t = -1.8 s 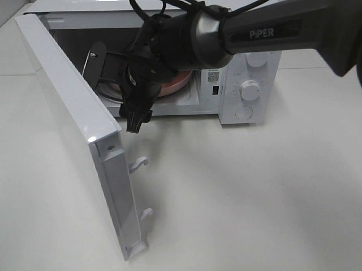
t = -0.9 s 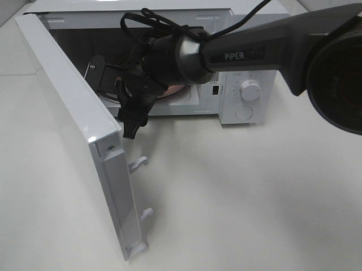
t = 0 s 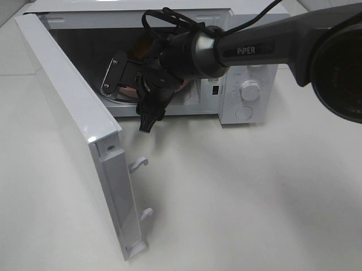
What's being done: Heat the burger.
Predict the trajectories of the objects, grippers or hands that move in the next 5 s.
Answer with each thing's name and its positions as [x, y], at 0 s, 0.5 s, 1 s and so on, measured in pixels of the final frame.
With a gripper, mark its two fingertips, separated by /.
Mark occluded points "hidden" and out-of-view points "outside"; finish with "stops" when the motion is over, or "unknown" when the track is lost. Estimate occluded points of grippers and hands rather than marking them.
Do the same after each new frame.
pink plate: [152, 81] [152, 81] [152, 81] [151, 85] [150, 89] [156, 96] [186, 112] [231, 129] [282, 154] [316, 145] [328, 159]
burger: [154, 58] [154, 58] [154, 58] [154, 61] [155, 65] [161, 70] [187, 85] [230, 102] [283, 127] [330, 124] [342, 138]
right gripper: [147, 88]/[147, 104] [145, 92]/[145, 99] [146, 94]/[146, 98] [152, 99]/[153, 104] [158, 105]/[159, 110] [170, 113]/[172, 118] [205, 134]/[208, 139] [266, 158]/[269, 164] [321, 184]/[324, 191] [346, 173]/[347, 180] [329, 182]/[328, 188]

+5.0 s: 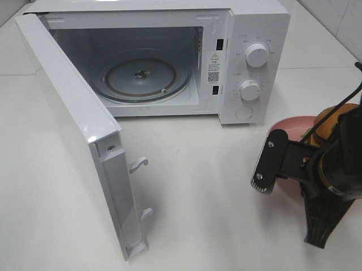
pink plate: [328, 159] [346, 161] stops
burger: [342, 138] hidden hidden hidden hidden [357, 154] stops
right gripper: [329, 182]/[328, 188] [329, 177]/[328, 183] [331, 169]/[322, 189] outside outside outside outside outside outside outside outside

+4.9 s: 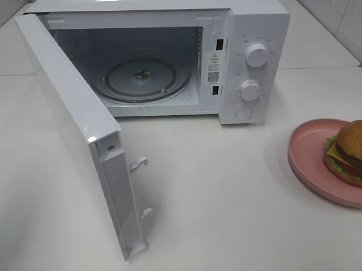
white microwave door: [75, 128] [75, 128] [78, 126] [97, 112] [117, 98] [131, 85] [132, 77] [132, 75] stops
left gripper: outside outside [41, 110]/[45, 114] [70, 99]/[73, 103] [98, 88]/[102, 92] [126, 76]/[129, 80] [165, 71]/[169, 74] [190, 82]/[193, 85] [196, 84]/[199, 86] [200, 87]/[203, 88] [183, 71]/[186, 72]

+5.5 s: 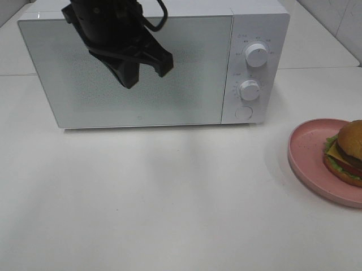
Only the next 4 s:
left gripper: [127, 87]/[131, 88] [42, 41]/[46, 41] outside outside outside outside outside outside outside

